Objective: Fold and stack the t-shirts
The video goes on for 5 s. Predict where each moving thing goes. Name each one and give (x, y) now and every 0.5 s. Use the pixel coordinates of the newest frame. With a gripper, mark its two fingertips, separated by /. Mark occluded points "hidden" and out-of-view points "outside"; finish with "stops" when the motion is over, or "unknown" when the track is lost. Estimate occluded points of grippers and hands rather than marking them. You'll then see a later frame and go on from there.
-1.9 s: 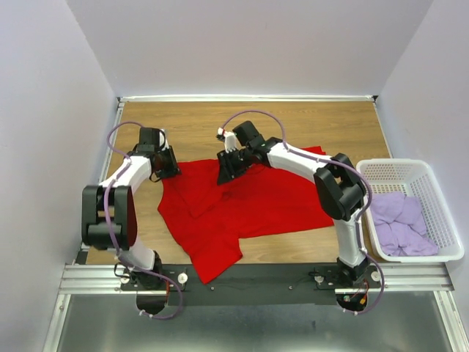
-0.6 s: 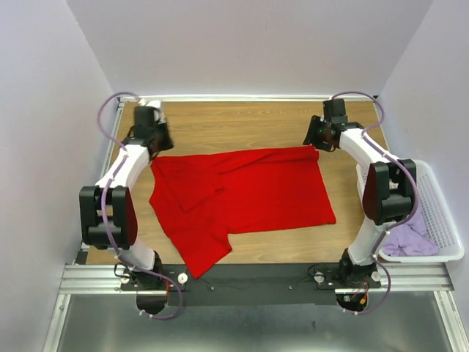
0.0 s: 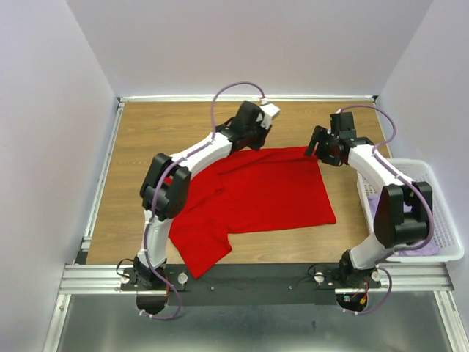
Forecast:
red t-shirt: (237, 199) (237, 199) (237, 199) (237, 199) (236, 200) (236, 200) (236, 200) (237, 198) (238, 194) (240, 190) (241, 188)
robot's left gripper: (259, 140)/(262, 143) (267, 148)/(271, 151) (268, 155)/(268, 156) (269, 164)/(269, 164) (269, 176)/(269, 176) (254, 165)/(256, 166) (173, 164)/(174, 164) (161, 159)/(163, 158) (162, 154)/(163, 153) (175, 163)/(176, 163) (182, 183)/(183, 183)
robot's right gripper: (306, 154)/(322, 160) (307, 157)/(324, 165) (308, 155)/(328, 164) (308, 157)/(328, 166) (308, 158)/(329, 166) (305, 158)/(321, 165) (297, 152)/(304, 155) (304, 145)/(310, 149) (307, 138)/(315, 143) (271, 143)/(282, 147) (228, 172)/(235, 173)

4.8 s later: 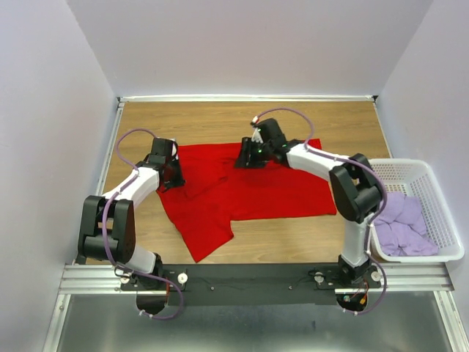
red t-shirt: (241, 188) (241, 188) (241, 188) (241, 188) (241, 188) (241, 188) (241, 188) (242, 182) (242, 175) (242, 168) (243, 166)
robot's left gripper: (182, 184)/(183, 183) (182, 183)/(183, 183) (182, 183)/(183, 183) (182, 183)/(183, 183) (182, 183)/(183, 183) (181, 182)/(182, 182) (181, 182)/(182, 182) (168, 147)/(169, 147) (163, 150)/(164, 150) (166, 137)/(167, 136) (135, 111)/(139, 109)
robot's right gripper: (236, 165)/(244, 166) (226, 173)/(231, 174) (223, 176)/(224, 176) (221, 177)/(221, 177) (218, 179)/(218, 179) (221, 177)/(221, 177) (227, 177)/(234, 178) (282, 139)/(291, 143) (305, 143)/(313, 148) (306, 125)/(313, 131) (318, 121)/(333, 129)

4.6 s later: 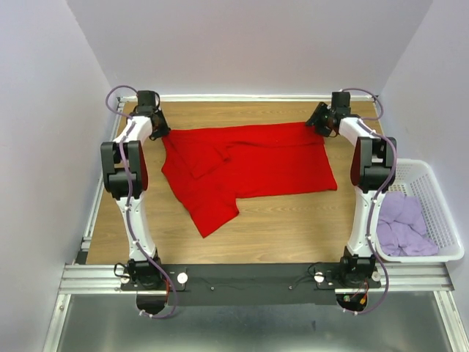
red t-shirt: (243, 166) (243, 166) (243, 166) (243, 166) (243, 166) (243, 166) (242, 167) (240, 169) (237, 170) (235, 171) (232, 172)
robot's left gripper: (165, 134)/(166, 134) (122, 116)/(136, 112) (136, 174)/(158, 164) (159, 198)/(172, 192) (170, 200)/(178, 196) (172, 197)/(179, 193) (176, 194)/(176, 194) (173, 197)/(173, 197) (169, 199)/(169, 199) (166, 199)/(166, 199) (163, 200)/(163, 200)
robot's right gripper: (306, 126)/(315, 132) (323, 123)/(340, 131) (325, 158)/(345, 168) (323, 177)/(339, 185) (322, 181)/(337, 189) (321, 183)/(336, 191) (323, 185)/(338, 193) (327, 186)/(337, 193) (328, 184)/(336, 190) (324, 181)/(333, 186) (319, 188)/(328, 192)

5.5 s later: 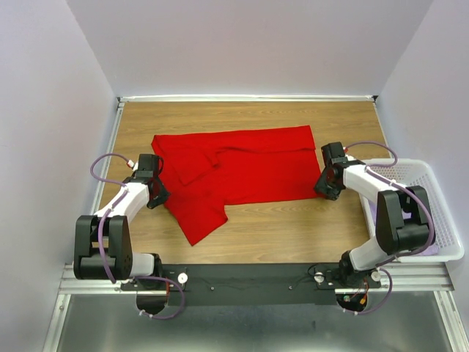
red t-shirt: (232, 172) (231, 174) (230, 173) (229, 168) (228, 163) (228, 161) (227, 159) (227, 158) (227, 158) (229, 158) (231, 157)
robot's left gripper: (163, 200)/(163, 200) (161, 201)/(161, 201) (159, 196)/(159, 196) (156, 182)/(156, 182) (156, 170)/(156, 170) (156, 163)/(156, 163) (156, 163)/(156, 163) (142, 161)/(157, 155) (179, 195)/(193, 193) (189, 195)/(192, 195) (188, 168)/(188, 168)
robot's right gripper: (319, 193)/(327, 197) (323, 194)/(324, 195) (326, 190)/(326, 190) (324, 177)/(324, 177) (321, 169)/(321, 169) (317, 162)/(317, 162) (315, 163)/(315, 163) (310, 155)/(324, 160) (307, 168)/(326, 173) (305, 174)/(324, 179) (305, 174)/(323, 179)

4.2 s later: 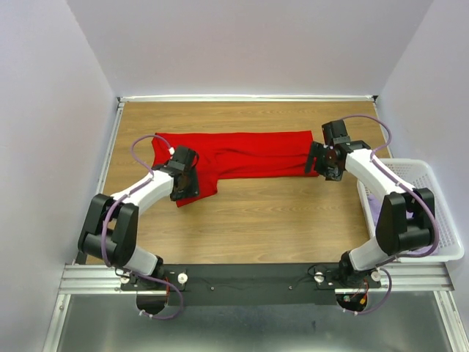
red t-shirt: (227, 158) (230, 157) (232, 156) (234, 155) (234, 155) (234, 155) (234, 163) (233, 169) stops
robot's left gripper: (182, 197)/(195, 195) (191, 193)/(191, 193) (187, 150)/(187, 150) (191, 132)/(192, 132) (169, 138)/(183, 137) (158, 171)/(162, 170) (151, 181)/(154, 180) (144, 172)/(158, 165) (170, 162)/(180, 156) (177, 160)/(185, 152) (179, 160)/(186, 151)
robot's right gripper: (306, 173)/(325, 178) (305, 174)/(323, 179) (304, 174)/(323, 179) (303, 173)/(321, 178) (297, 163)/(314, 168) (298, 164)/(309, 169) (304, 173)/(313, 178) (298, 166)/(313, 171) (250, 158)/(264, 156) (224, 161)/(236, 157) (214, 163)/(225, 157)

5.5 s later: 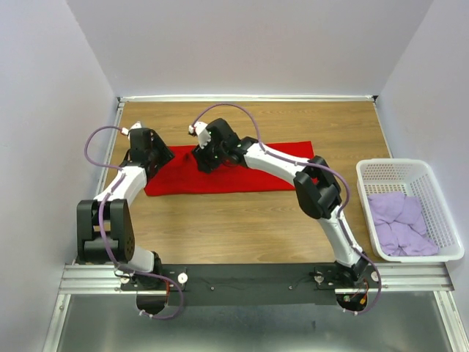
robot's left gripper: (162, 161)/(173, 154) (158, 177)/(169, 171) (159, 182)/(170, 176) (159, 183)/(170, 177) (159, 177)/(171, 171) (178, 152)/(191, 150) (179, 153)/(189, 154) (182, 150)/(189, 151) (184, 151)/(184, 151) stops
robot's right gripper: (199, 169)/(206, 160) (198, 168)/(203, 161) (201, 157)/(202, 156) (220, 143)/(221, 143) (218, 153)/(225, 151) (218, 156)/(225, 154) (219, 156)/(226, 153) (216, 155)/(223, 153) (212, 155)/(219, 153) (209, 155)/(217, 154) (206, 156)/(212, 155)

